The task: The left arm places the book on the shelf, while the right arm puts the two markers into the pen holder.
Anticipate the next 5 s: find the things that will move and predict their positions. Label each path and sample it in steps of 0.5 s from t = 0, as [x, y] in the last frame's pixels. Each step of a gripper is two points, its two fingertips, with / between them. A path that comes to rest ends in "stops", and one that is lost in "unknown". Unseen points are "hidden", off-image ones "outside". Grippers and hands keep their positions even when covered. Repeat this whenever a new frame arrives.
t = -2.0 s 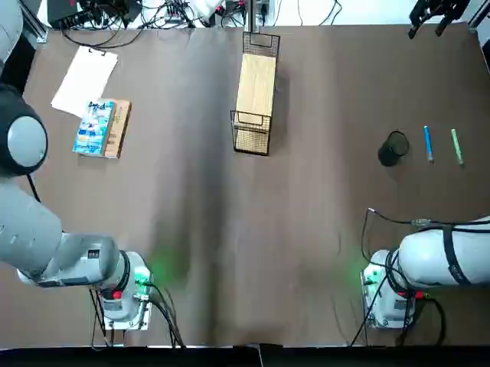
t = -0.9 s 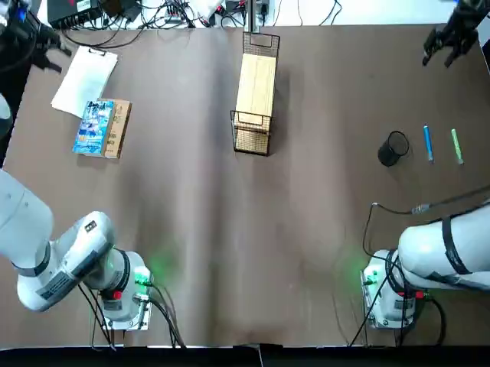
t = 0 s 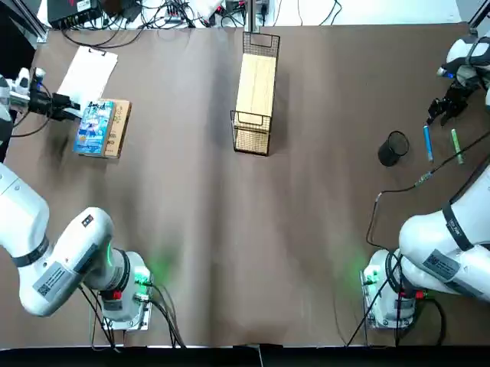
blue book: [94, 128] [94, 128] [95, 128] [95, 130] [93, 123] [107, 94] [160, 80] [210, 66] [240, 66] [241, 72] [243, 80]
blue marker: [428, 144] [428, 144] [426, 143] [424, 136] [420, 106] [400, 90] [401, 106] [401, 119] [395, 131] [392, 146] [392, 146]
left gripper: [75, 119]/[80, 107] [80, 120]/[86, 109] [85, 120]/[90, 112] [90, 117]/[91, 113] [87, 109]/[89, 106] [97, 79]/[99, 76] [151, 64]/[153, 60] [201, 50]/[203, 47] [230, 50]/[232, 47] [230, 57]/[232, 53] [229, 74]/[234, 63]
right gripper: [428, 123]/[442, 125] [425, 130]/[435, 131] [421, 133]/[427, 133] [418, 124]/[421, 124] [413, 93]/[417, 94] [396, 75]/[399, 77] [400, 90]/[402, 93] [403, 103]/[404, 106] [402, 106]/[403, 110] [405, 108]/[409, 112] [433, 107]/[436, 109]

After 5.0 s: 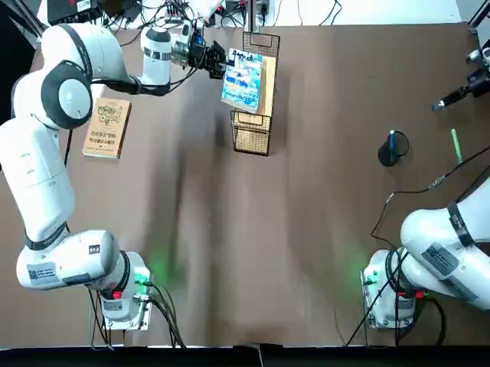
green marker: [457, 146] [457, 146] [457, 146] [457, 146] [454, 143] [440, 121] [425, 99] [412, 86] [404, 104] [406, 117] [401, 133]
left gripper: [229, 74]/[234, 63] [220, 78]/[228, 65] [211, 82]/[221, 67] [198, 83]/[210, 68] [169, 73]/[187, 68] outside outside outside outside outside outside
right gripper: [433, 107]/[436, 109] [440, 117]/[444, 119] [447, 128]/[452, 130] [452, 136]/[458, 138] [450, 134]/[454, 135] [436, 111]/[439, 112] [423, 87]/[425, 89] [411, 72]/[413, 75] [406, 91]/[407, 94] [408, 104]/[409, 107] [407, 113]/[408, 117]

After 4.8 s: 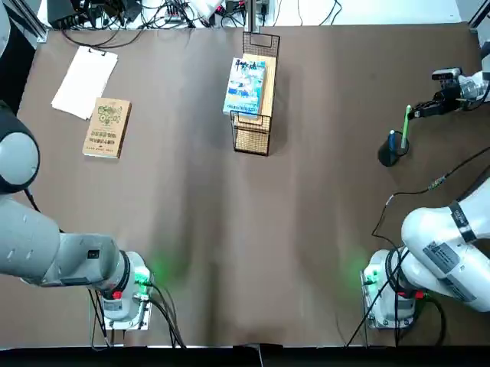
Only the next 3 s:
green marker: [406, 127] [395, 143] [391, 148] stops
right gripper: [407, 114]/[409, 117] [406, 113]/[407, 117] [410, 100]/[412, 105] [410, 81]/[416, 87] [402, 55]/[416, 61] [401, 35]/[424, 38] [407, 29]/[434, 30]

